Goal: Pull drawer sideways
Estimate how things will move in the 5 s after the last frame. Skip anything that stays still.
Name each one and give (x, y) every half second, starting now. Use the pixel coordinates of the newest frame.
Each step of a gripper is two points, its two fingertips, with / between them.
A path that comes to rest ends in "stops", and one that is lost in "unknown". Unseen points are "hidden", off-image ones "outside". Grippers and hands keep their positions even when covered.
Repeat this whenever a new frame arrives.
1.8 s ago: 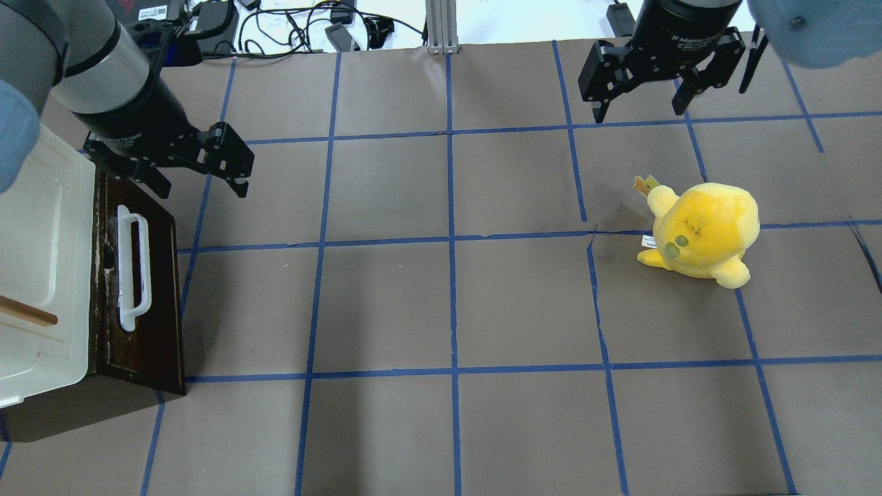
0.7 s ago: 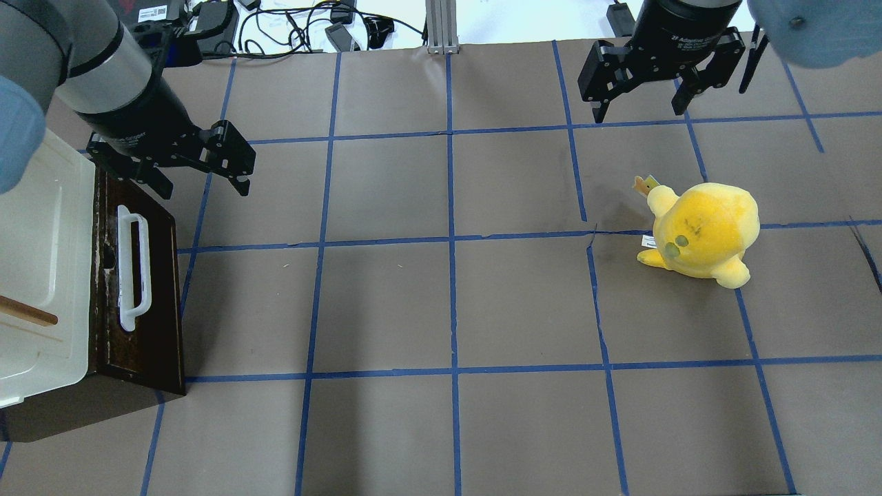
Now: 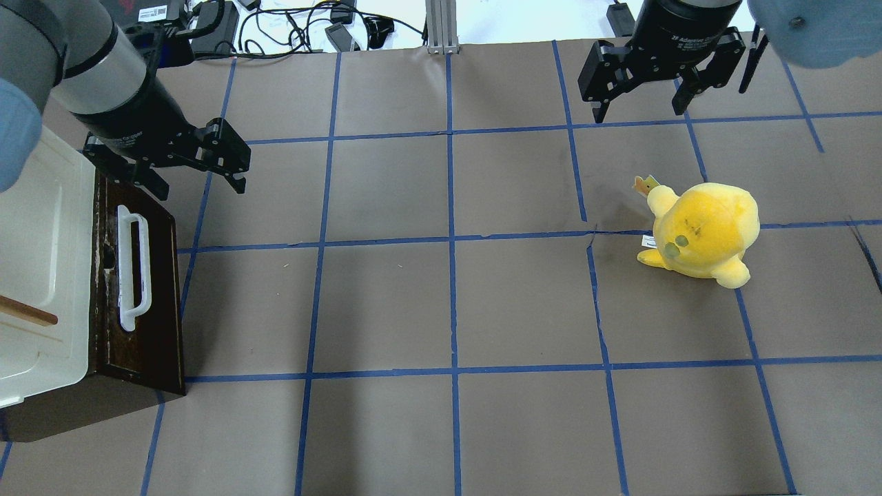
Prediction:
robot's left gripper: (172, 195)/(242, 188) (168, 197)/(238, 189) (170, 202)/(238, 192) (179, 205)/(246, 190) (199, 210)/(263, 200) (192, 225)/(253, 220) (178, 232)/(237, 234) (158, 220)/(215, 229) (140, 224)/(196, 233) (135, 233)/(184, 238) (130, 238)/(173, 241)

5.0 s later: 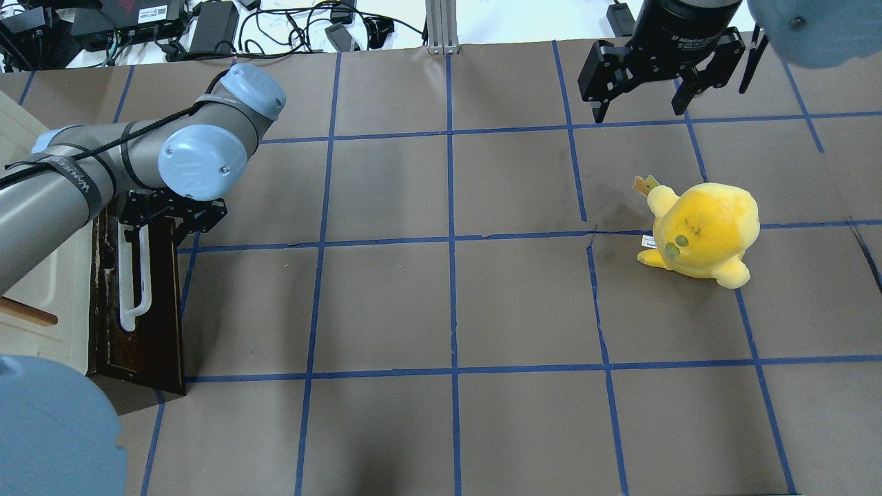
robot's left gripper: (131, 238)/(174, 241) (127, 241)/(170, 242) (130, 247)/(174, 247) (133, 252)/(173, 252) (134, 256)/(170, 256) (134, 257)/(170, 257) (136, 257)/(171, 258) (138, 259)/(164, 260) (132, 262)/(158, 262) (134, 260)/(153, 261) (138, 259)/(150, 259)

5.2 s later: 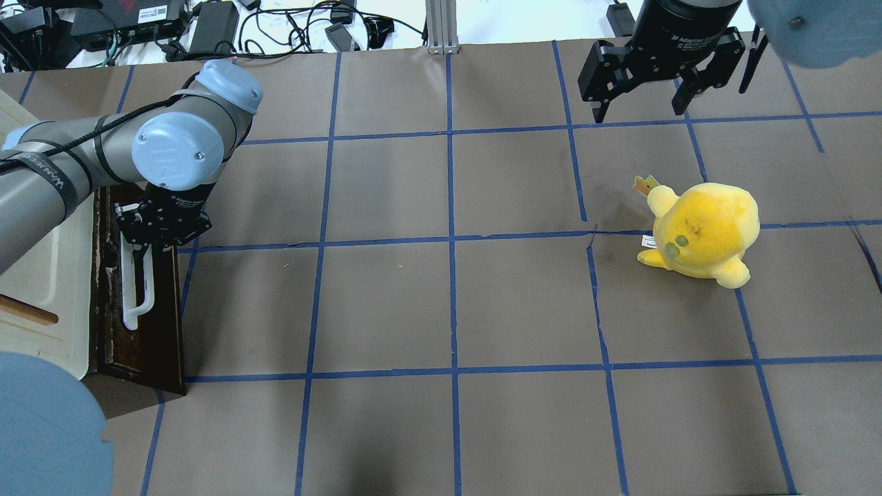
wooden drawer with white handle: (125, 273) (127, 273) (130, 273) (131, 273) (133, 272) (136, 272) (140, 271) (143, 270) (146, 269) (152, 267) (156, 266)
robot's left gripper: (139, 258)/(151, 259) (144, 258)/(156, 258) (152, 258)/(164, 258) (154, 256)/(165, 256) (161, 255)/(172, 255) (167, 251)/(178, 252) (177, 250)/(188, 250) (181, 247)/(192, 247) (187, 245)/(198, 245) (199, 242)/(210, 242) (209, 239)/(219, 239)

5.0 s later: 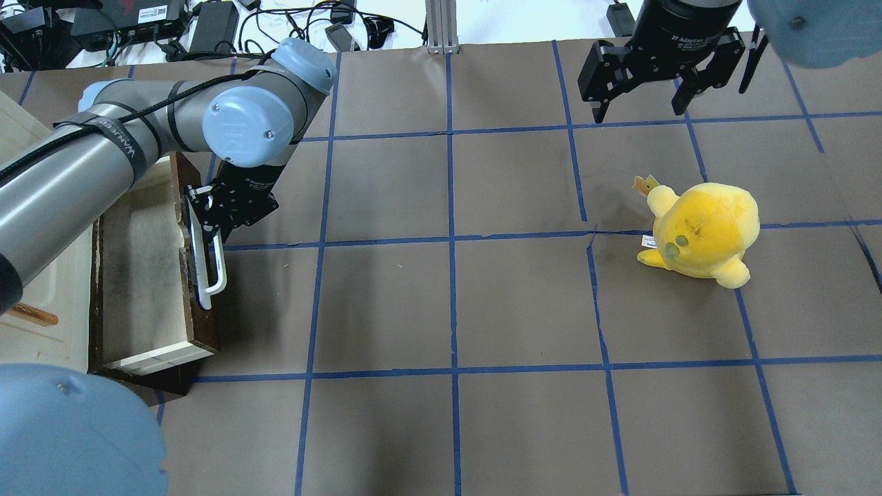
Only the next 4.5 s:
wooden drawer with white handle: (156, 266) (162, 265) (167, 265) stops
robot's left gripper: (208, 239)/(219, 239) (223, 236)/(233, 236) (232, 234)/(242, 233) (243, 232)/(254, 232) (234, 225)/(269, 224) (230, 189)/(291, 179) (244, 154)/(308, 137) (216, 139)/(286, 133) (189, 155)/(259, 156) (186, 157)/(255, 161)

